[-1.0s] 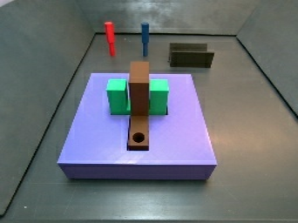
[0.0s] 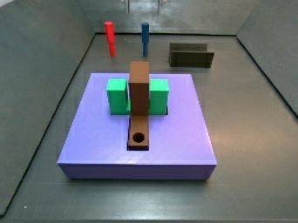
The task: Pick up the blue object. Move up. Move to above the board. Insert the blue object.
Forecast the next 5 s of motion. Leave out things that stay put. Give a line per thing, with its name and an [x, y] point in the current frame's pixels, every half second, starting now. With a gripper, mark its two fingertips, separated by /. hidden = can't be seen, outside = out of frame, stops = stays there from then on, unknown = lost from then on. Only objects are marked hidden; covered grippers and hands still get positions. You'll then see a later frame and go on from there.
blue peg: [145, 39] [145, 39] [145, 39] [143, 38] [141, 38] [140, 37] [140, 36] [141, 18] hidden hidden hidden
gripper: [158, 13]/[129, 12] [157, 26]/[129, 26] [155, 36]/[129, 35] [155, 37]/[128, 36] [147, 37]/[136, 37] [145, 36]/[133, 36] [146, 35]/[134, 35] [147, 25]/[134, 24] outside outside outside

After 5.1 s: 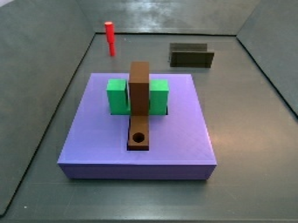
blue peg: hidden hidden hidden hidden [126, 2] [127, 33] [130, 53] [133, 74] [136, 94] [137, 102] [138, 111]
gripper: outside outside outside outside outside [145, 16]/[106, 16] [142, 85]/[111, 81] [150, 96]/[120, 93] [150, 99]/[120, 97] [153, 108]/[125, 106] [151, 115]/[123, 112]

